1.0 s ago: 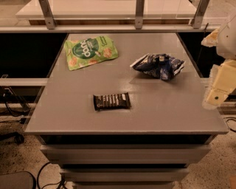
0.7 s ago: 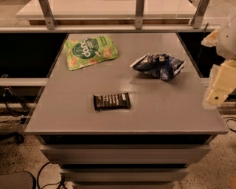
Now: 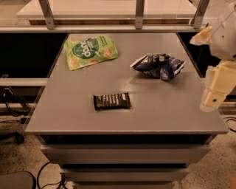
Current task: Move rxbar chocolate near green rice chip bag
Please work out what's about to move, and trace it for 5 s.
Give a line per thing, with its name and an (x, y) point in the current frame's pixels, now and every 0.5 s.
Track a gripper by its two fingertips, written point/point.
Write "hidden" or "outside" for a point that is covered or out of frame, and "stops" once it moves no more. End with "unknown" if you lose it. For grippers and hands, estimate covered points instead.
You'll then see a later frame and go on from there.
robot gripper with cream fingers: (206, 110)/(191, 42) (187, 125)/(150, 53) (175, 131)/(133, 59) (162, 128)/(122, 56) (136, 121)/(103, 55) (118, 116)/(94, 59) (111, 116)/(96, 67) (114, 118)/(101, 74) (114, 120)/(105, 79) (115, 119)/(105, 79) (113, 114)/(107, 85)

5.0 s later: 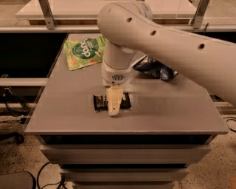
black rxbar chocolate bar: (112, 102) (113, 101) (110, 89) (106, 74) (102, 70) (101, 68) (101, 64) (103, 61) stops
robot gripper with cream fingers: (113, 114)/(107, 85) (113, 110)/(109, 92) (110, 96)/(107, 82) (106, 81)/(102, 68) (104, 77)/(99, 64) (102, 75)/(98, 62) (102, 70)/(98, 58) (103, 67)/(100, 55) (105, 65)/(102, 54) (104, 64)/(102, 53) (105, 66)/(102, 52)

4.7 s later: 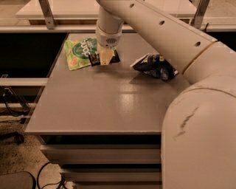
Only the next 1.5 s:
black rxbar chocolate bar: (104, 58) (104, 61) (104, 64) (104, 66)
robot gripper with cream fingers: (104, 64)/(102, 53) (105, 67)/(102, 52) (106, 71)/(101, 50) (107, 73)/(101, 49)

